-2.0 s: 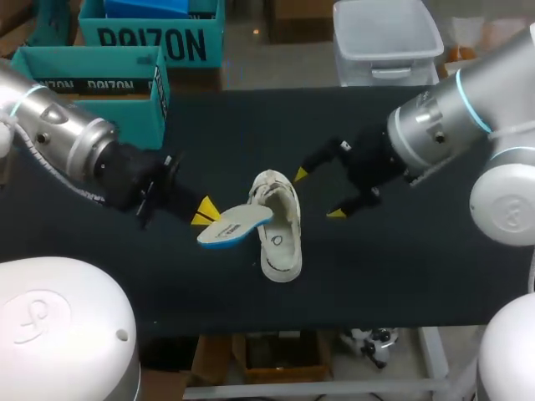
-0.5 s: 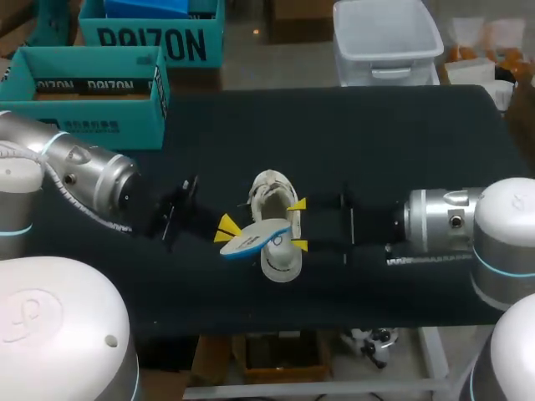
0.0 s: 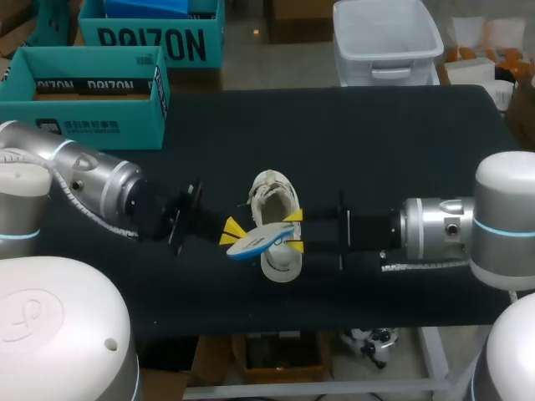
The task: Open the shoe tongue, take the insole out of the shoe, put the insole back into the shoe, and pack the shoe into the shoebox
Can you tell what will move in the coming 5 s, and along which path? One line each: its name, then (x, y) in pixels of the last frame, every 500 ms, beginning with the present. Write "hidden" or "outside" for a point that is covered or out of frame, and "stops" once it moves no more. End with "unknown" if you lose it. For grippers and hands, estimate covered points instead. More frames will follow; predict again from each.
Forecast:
white insole with blue underside: (260, 241) (262, 241) (267, 240) (274, 248) (274, 257) (273, 259) (273, 256) (275, 246) (271, 242) stops
robot's left gripper: (237, 233) (238, 235) (226, 224) (219, 180) (222, 167) (227, 171) (231, 164) (221, 180) (223, 203) (222, 213) (223, 216)
robot's right gripper: (291, 234) (289, 234) (294, 232) (298, 236) (295, 245) (295, 246) (295, 242) (298, 236) (295, 234) (296, 236) (298, 238)

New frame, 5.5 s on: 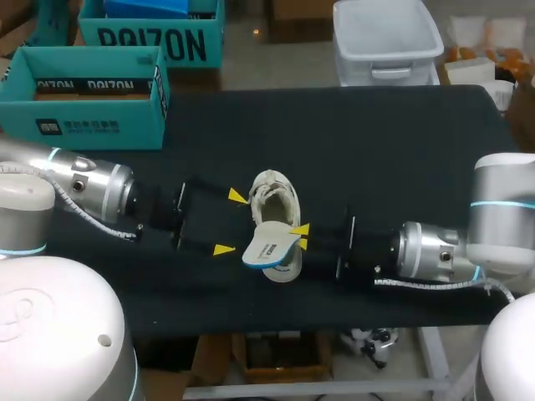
white insole with blue underside: (271, 244) (273, 243) (274, 241) (275, 240) (276, 239) (276, 238) (277, 233) (278, 230) stops
robot's left gripper: (234, 222) (248, 233) (256, 233) (257, 233) (259, 233) (259, 233) (261, 232) stops

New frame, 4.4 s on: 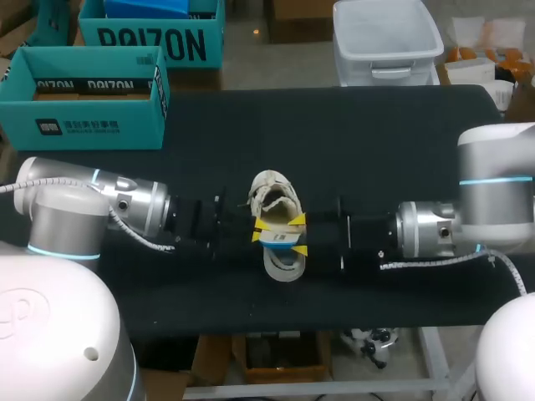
robot's left gripper: (264, 229) (264, 231) (262, 233) (265, 230) (266, 230) (267, 231) (268, 233) (270, 229) (271, 229) (274, 231) (273, 235)

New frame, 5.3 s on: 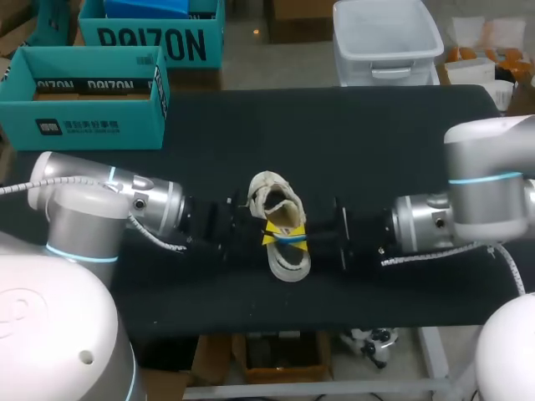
robot's left gripper: (274, 232) (275, 232) (276, 232) (264, 228) (242, 203) (219, 192) (217, 188) (213, 170) (207, 166) (199, 161) (212, 167)
robot's right gripper: (296, 241) (295, 240) (301, 242) (300, 249) (297, 255) (297, 258) (298, 251) (301, 240) (294, 253) (293, 259) (294, 239)

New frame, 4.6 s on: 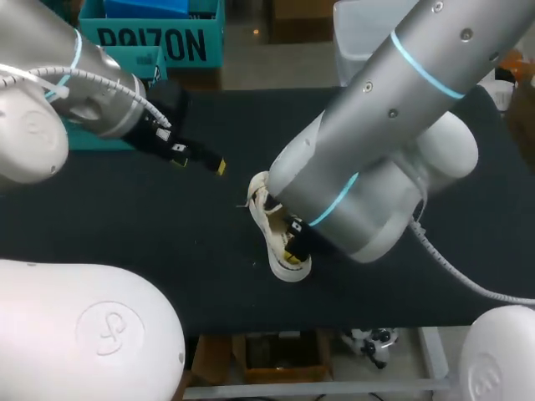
white and black canvas sneaker: (280, 226) (280, 226) (280, 226) (280, 226) (280, 226) (280, 226) (280, 226) (280, 226) (281, 221) (266, 200) (265, 171)
white insole with blue underside: (283, 230) (283, 230) (283, 230) (283, 230) (283, 230) (283, 230) (283, 230) (283, 230) (283, 226) (267, 206) (263, 178)
robot's left gripper: (199, 161) (214, 169) (220, 190) (226, 208) (240, 227) (248, 229) (258, 226) (259, 217) (265, 207) (255, 178) (259, 147)
robot's right gripper: (292, 257) (298, 236) (327, 226) (341, 213) (345, 202) (354, 193) (356, 189) (356, 187) (356, 184) (363, 184) (355, 180)

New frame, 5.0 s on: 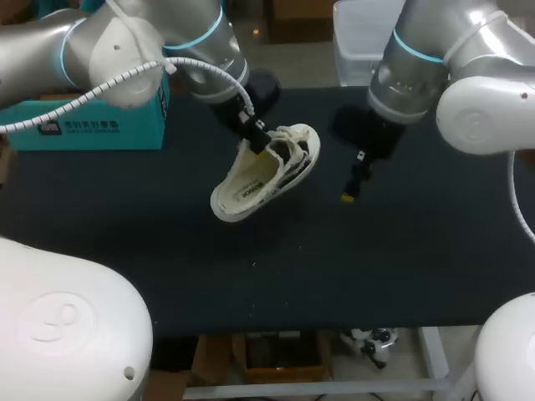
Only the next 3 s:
white and black canvas sneaker: (265, 171) (239, 153) (206, 124) (151, 83) (113, 68) (89, 66) (76, 68)
white insole with blue underside: (263, 178) (237, 158) (203, 130) (146, 90) (109, 75) (85, 74) (72, 75)
robot's left gripper: (259, 147) (236, 125) (207, 97) (140, 57) (111, 44) (82, 45) (70, 51)

